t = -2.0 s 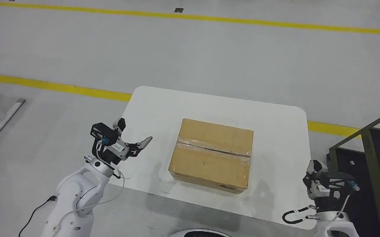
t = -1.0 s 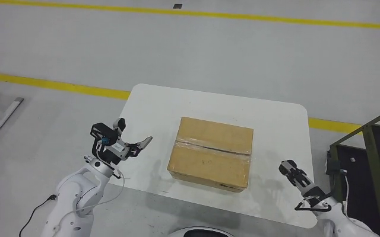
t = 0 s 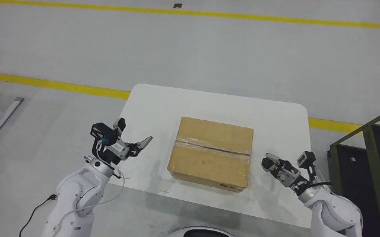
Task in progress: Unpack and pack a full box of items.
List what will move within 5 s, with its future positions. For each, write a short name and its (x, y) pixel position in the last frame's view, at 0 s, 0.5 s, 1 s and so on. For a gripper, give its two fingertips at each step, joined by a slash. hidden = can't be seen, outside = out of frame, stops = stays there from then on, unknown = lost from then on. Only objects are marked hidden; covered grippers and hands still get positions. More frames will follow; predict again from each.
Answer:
clear packing tape strip: (213, 149) (213, 149) (213, 149) (213, 147) (213, 146) (211, 144) (207, 140) (203, 138) (199, 134) (194, 129) (190, 128)
robot's left gripper: (121, 119)/(153, 139) (121, 119)/(153, 139) (121, 119)/(153, 139) (121, 119)/(153, 139) (121, 119)/(153, 139) (121, 119)/(153, 139) (136, 119)/(167, 143) (137, 119)/(167, 143) (162, 121)/(189, 149) (177, 132)/(200, 158) (191, 136)/(212, 167)
robot's right gripper: (267, 152)/(262, 160) (255, 150)/(253, 158) (255, 149)/(254, 151) (252, 138)/(252, 139) (246, 131)/(246, 131) (247, 132)/(247, 132) (225, 116)/(225, 117) (215, 114)/(215, 114) (210, 111)/(210, 111) (203, 100)/(203, 100) (192, 100)/(192, 100)

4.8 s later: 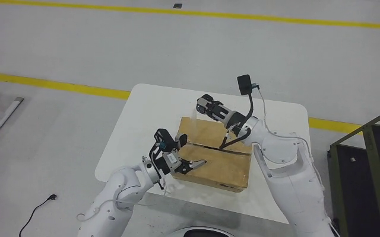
clear packing tape strip: (191, 128) (187, 127) (185, 126) (183, 126) (183, 125) (182, 125) (181, 125) (179, 125) (168, 127) (151, 128) (139, 128)
robot's left gripper: (185, 135)/(206, 164) (192, 133)/(214, 163) (198, 133)/(207, 144) (191, 132)/(192, 133) (178, 125)/(190, 134) (171, 117)/(198, 141) (181, 118)/(202, 137) (187, 127)/(187, 127) (169, 117)/(169, 117) (142, 113)/(142, 113) (127, 118)/(142, 123)
robot's right gripper: (197, 100)/(197, 100) (189, 101)/(189, 101) (189, 103)/(189, 103) (189, 102)/(190, 102) (192, 100)/(192, 100) (190, 100)/(191, 100) (189, 101)/(189, 101) (187, 102)/(187, 102) (196, 93)/(210, 105) (211, 108)/(218, 121) (208, 121)/(214, 133)

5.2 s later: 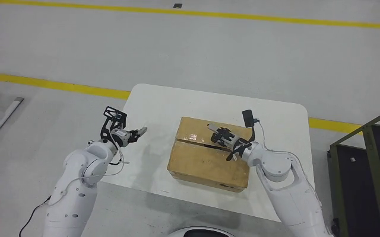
clear packing tape strip: (137, 129) (138, 133) (138, 130) (137, 131) (130, 135) (124, 139) (121, 137) (141, 136) (172, 163) (176, 173) (167, 175)
robot's left gripper: (123, 119)/(148, 130) (117, 119)/(144, 137) (121, 112)/(149, 131) (119, 109)/(146, 131) (117, 111)/(140, 138) (110, 114)/(129, 147) (100, 102)/(117, 138) (132, 96)/(156, 131) (190, 121)/(203, 163) (208, 129)/(215, 168) (205, 120)/(212, 155)
robot's right gripper: (208, 124)/(214, 135) (205, 129)/(209, 135) (196, 147)/(196, 147) (200, 146)/(200, 146) (201, 145)/(201, 145) (201, 144)/(202, 144) (202, 142)/(202, 143) (215, 123)/(219, 127) (255, 117)/(262, 131) (264, 122)/(271, 138) (269, 124)/(276, 141)

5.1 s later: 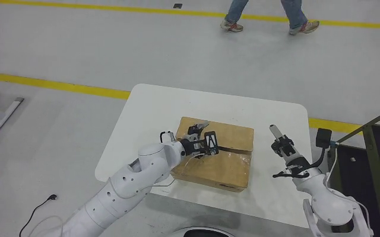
cardboard box: (211, 154) (211, 151) (211, 147) (212, 144) stops
robot's left gripper: (204, 118)/(211, 153) (204, 113)/(205, 144) (206, 102)/(208, 119) (211, 77)/(215, 109) (215, 80)/(217, 110) (207, 69)/(219, 101) (199, 81)/(210, 113) (190, 98)/(203, 136) (190, 98)/(203, 136) (204, 118)/(211, 153) (208, 122)/(215, 155)
robot's right gripper: (271, 125)/(277, 142) (279, 127)/(285, 146) (279, 128)/(285, 147) (293, 129)/(297, 151) (293, 131)/(297, 153) (286, 127)/(290, 149) (275, 125)/(280, 145) (267, 125)/(274, 136) (270, 128)/(270, 128) (289, 132)/(289, 132) (283, 140)/(283, 140)

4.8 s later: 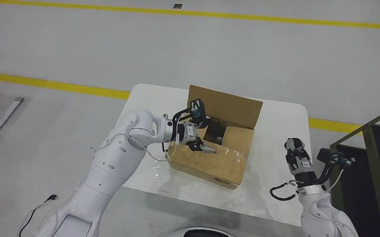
robot's left gripper: (208, 120)/(215, 154) (207, 130)/(214, 160) (207, 130)/(214, 158) (211, 135)/(213, 164) (216, 142)/(217, 161) (218, 147)/(218, 147) (217, 141)/(217, 157) (215, 142)/(215, 173) (216, 145)/(217, 175) (218, 151)/(219, 170) (217, 150)/(217, 157)

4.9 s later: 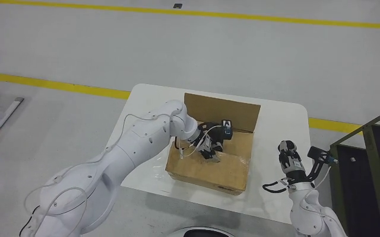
robot's left gripper: (218, 152)/(218, 160) (219, 146)/(219, 146) (204, 113)/(207, 137) (178, 95)/(194, 121) (176, 96)/(193, 122) (176, 96)/(193, 122) (176, 96)/(193, 122) (176, 96)/(193, 122) (176, 96)/(193, 122) (179, 102)/(195, 128) (195, 121)/(201, 141)
robot's right gripper: (281, 140)/(282, 140) (279, 138)/(279, 138) (275, 138)/(276, 138) (263, 143)/(263, 143) (244, 144)/(248, 143) (241, 145)/(249, 146) (241, 151)/(250, 152) (237, 161)/(244, 161) (237, 158)/(237, 157) (236, 166)/(236, 166) (234, 173)/(234, 173)

